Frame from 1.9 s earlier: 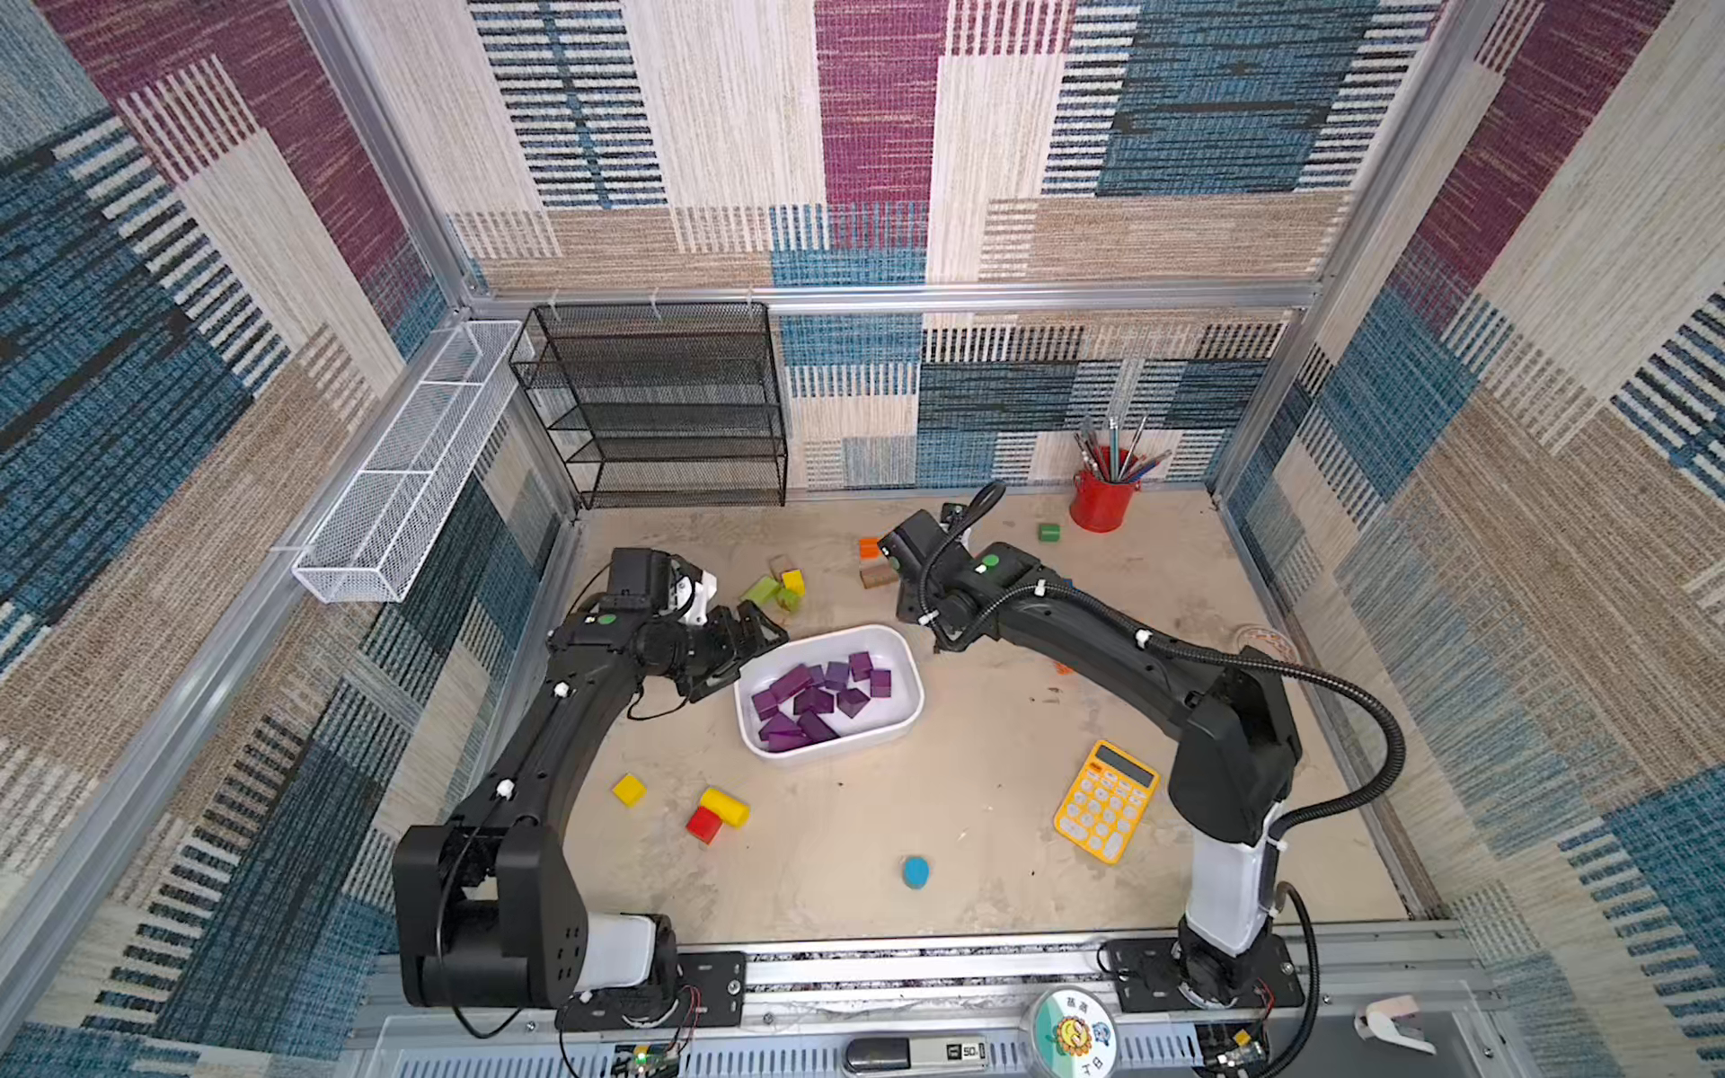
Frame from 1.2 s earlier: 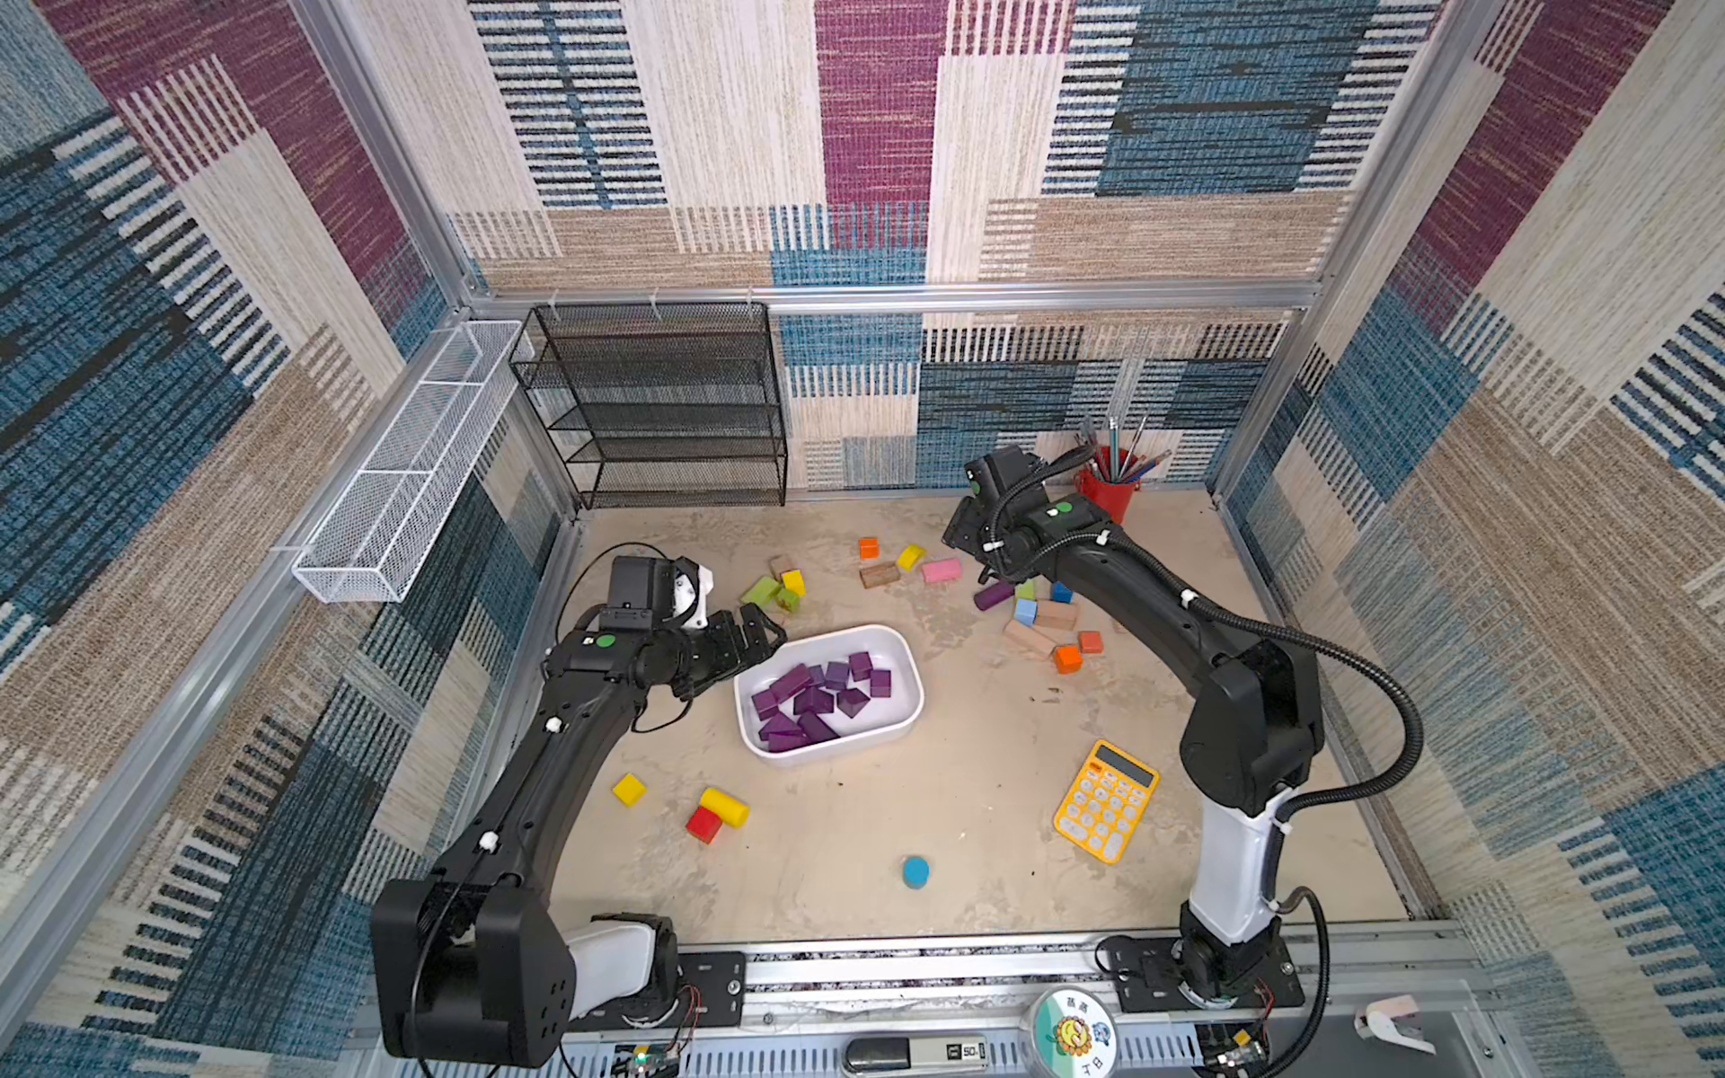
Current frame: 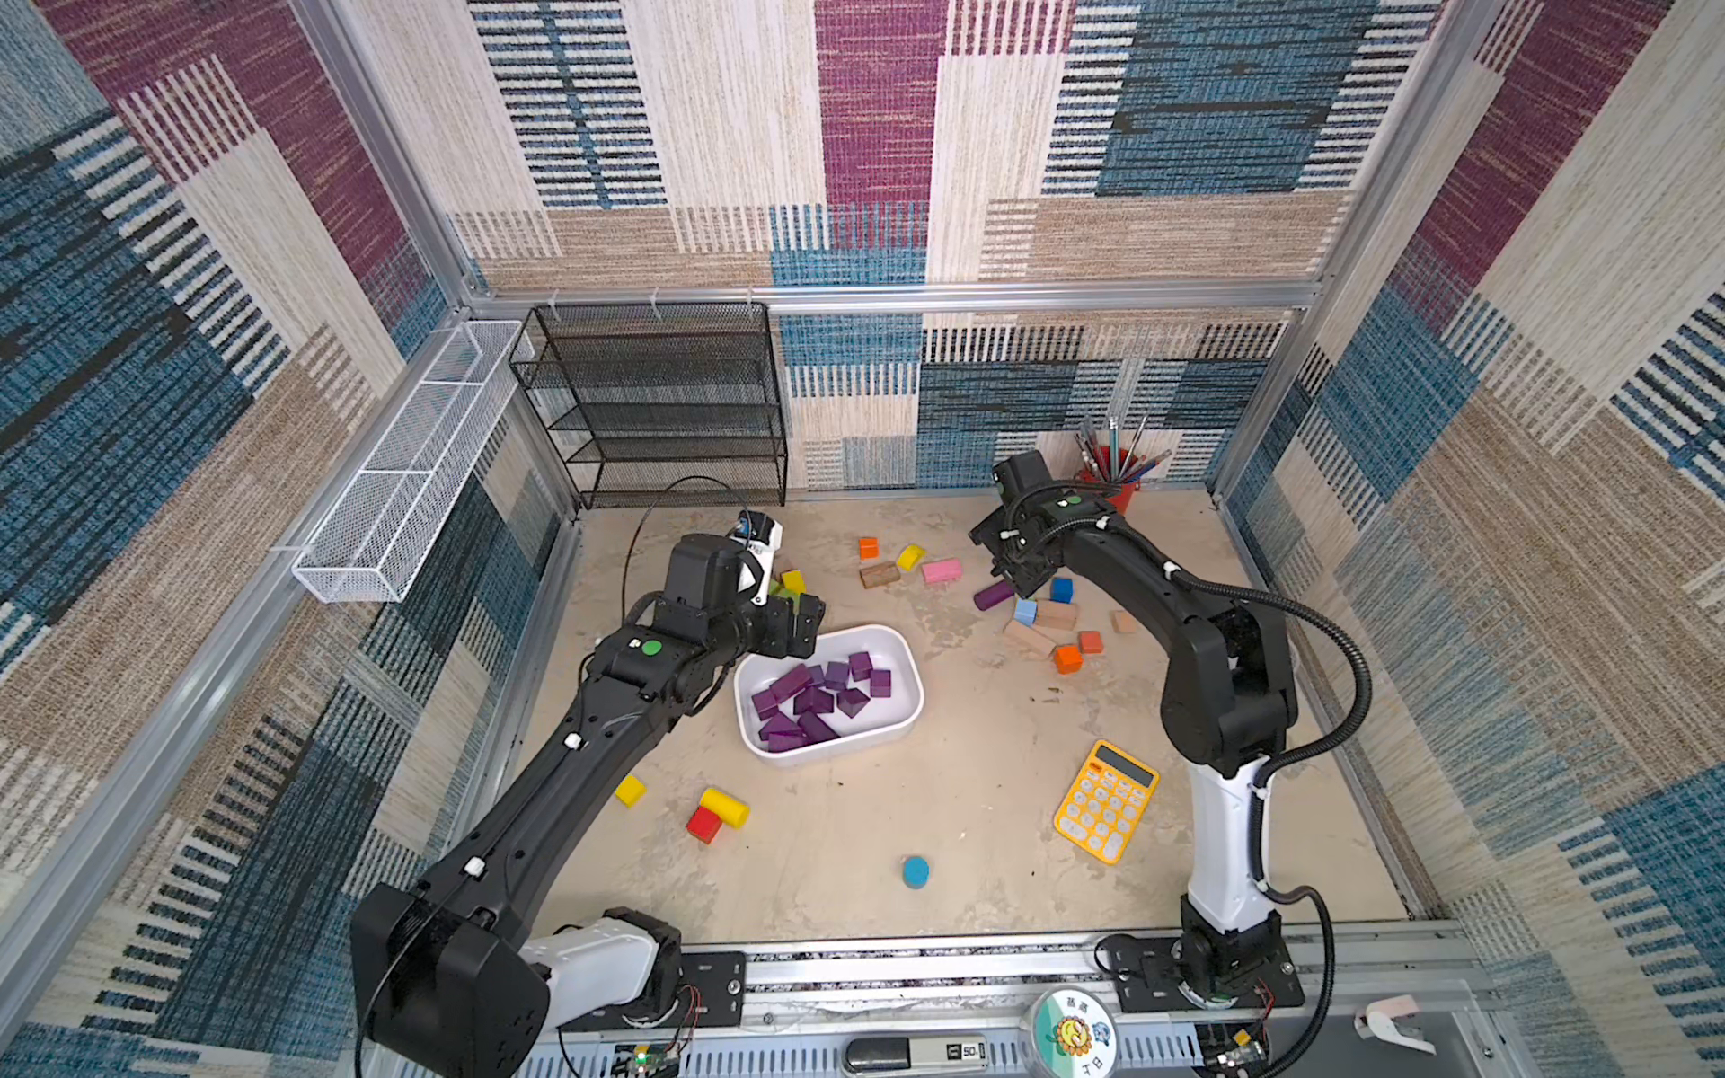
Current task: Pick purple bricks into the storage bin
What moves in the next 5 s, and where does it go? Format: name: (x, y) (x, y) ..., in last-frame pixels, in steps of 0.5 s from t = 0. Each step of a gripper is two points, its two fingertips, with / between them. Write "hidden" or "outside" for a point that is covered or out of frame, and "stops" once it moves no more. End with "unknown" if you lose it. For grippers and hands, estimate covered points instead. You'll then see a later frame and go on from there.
robot's left gripper: (755, 595)/(823, 608) (774, 598)/(839, 612) (773, 596)/(839, 611) (773, 597)/(838, 611) (769, 596)/(835, 609) (768, 596)/(834, 609) (764, 596)/(830, 607) (756, 597)/(822, 605) (752, 606)/(818, 613) (728, 606)/(796, 609) (702, 607)/(767, 598)
robot's right gripper: (983, 540)/(1015, 578) (977, 550)/(1003, 584) (975, 566)/(998, 597) (973, 581)/(996, 611) (976, 586)/(997, 612) (982, 589)/(999, 608) (982, 595)/(996, 607) (976, 613)/(993, 623) (979, 621)/(997, 629) (958, 631)/(978, 638) (917, 649)/(939, 653)

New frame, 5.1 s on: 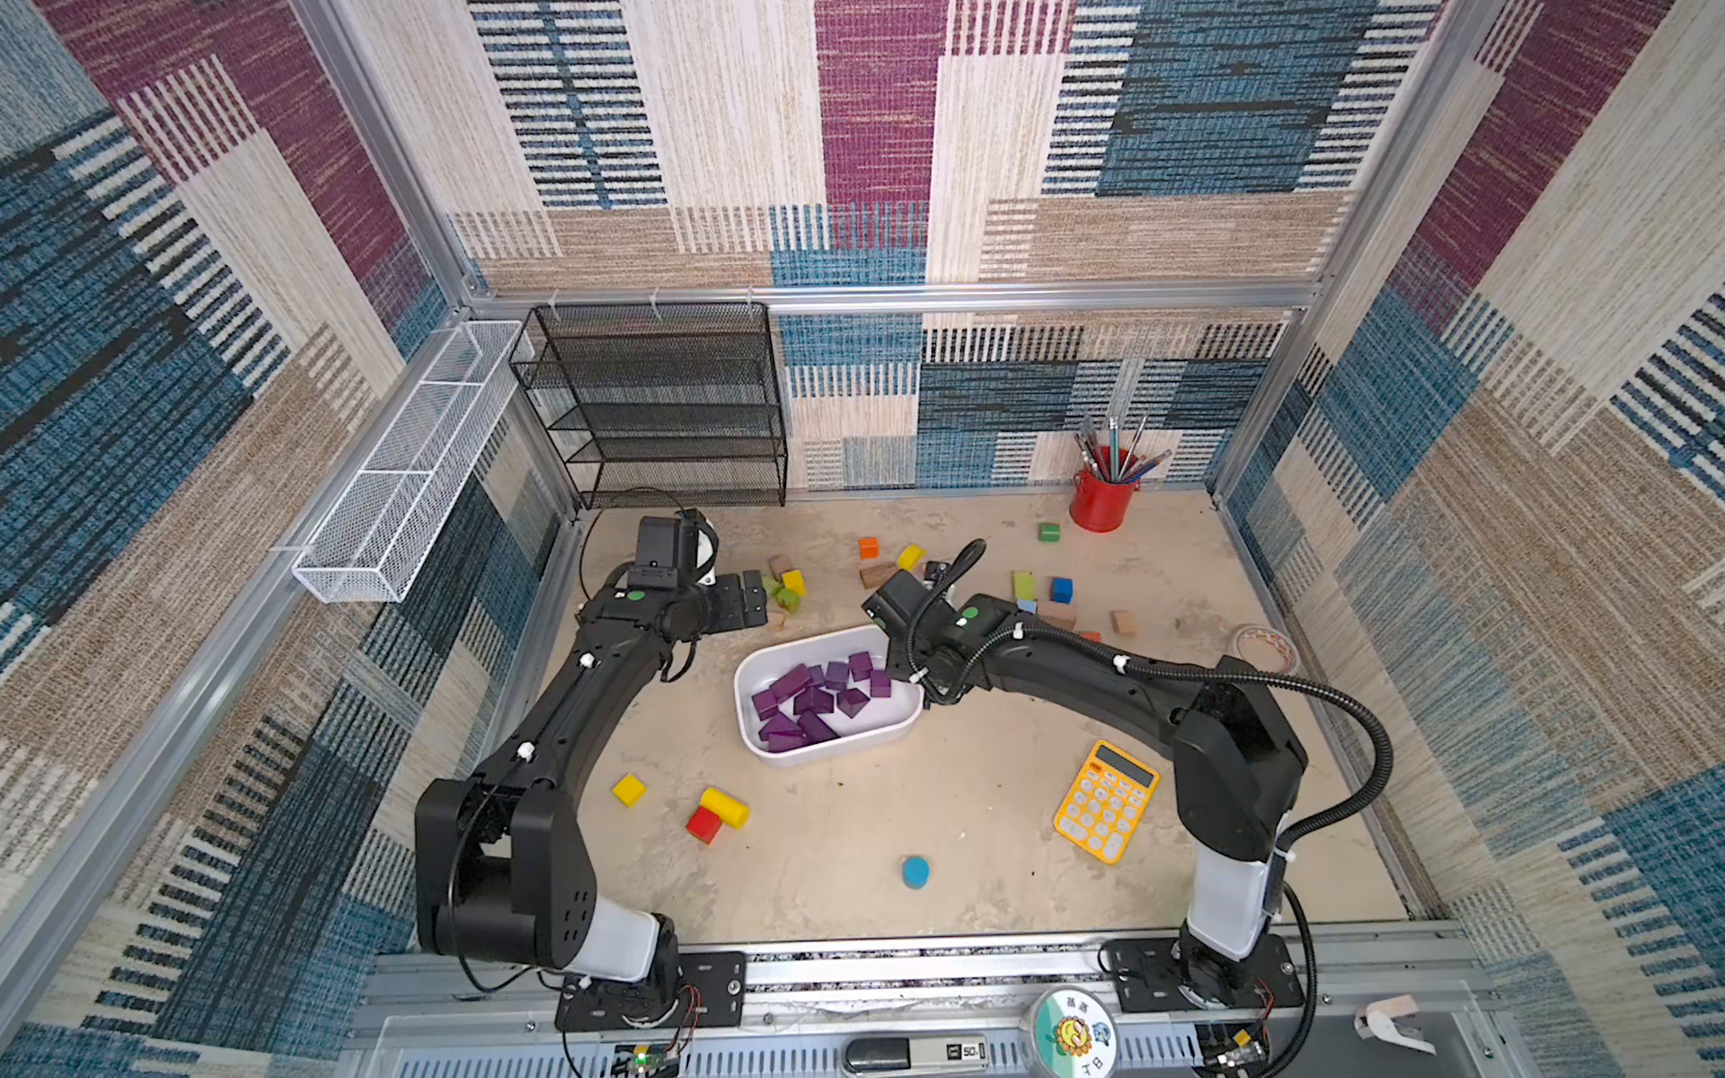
robot's left gripper: (699, 607)/(765, 596) (699, 609)/(763, 595) (700, 610)/(763, 595) (700, 610)/(763, 595) (701, 611)/(764, 596) (686, 613)/(751, 598) (665, 606)/(734, 591) (643, 626)/(716, 613) (639, 642)/(710, 630) stops
robot's right gripper: (909, 656)/(930, 658) (869, 674)/(890, 674) (856, 690)/(878, 688) (843, 686)/(877, 682) (836, 657)/(877, 651) (833, 657)/(897, 634) (862, 602)/(922, 578) (935, 550)/(999, 528) (1024, 575)/(1095, 558) (1083, 599)/(1158, 593) (1109, 613)/(1180, 614)

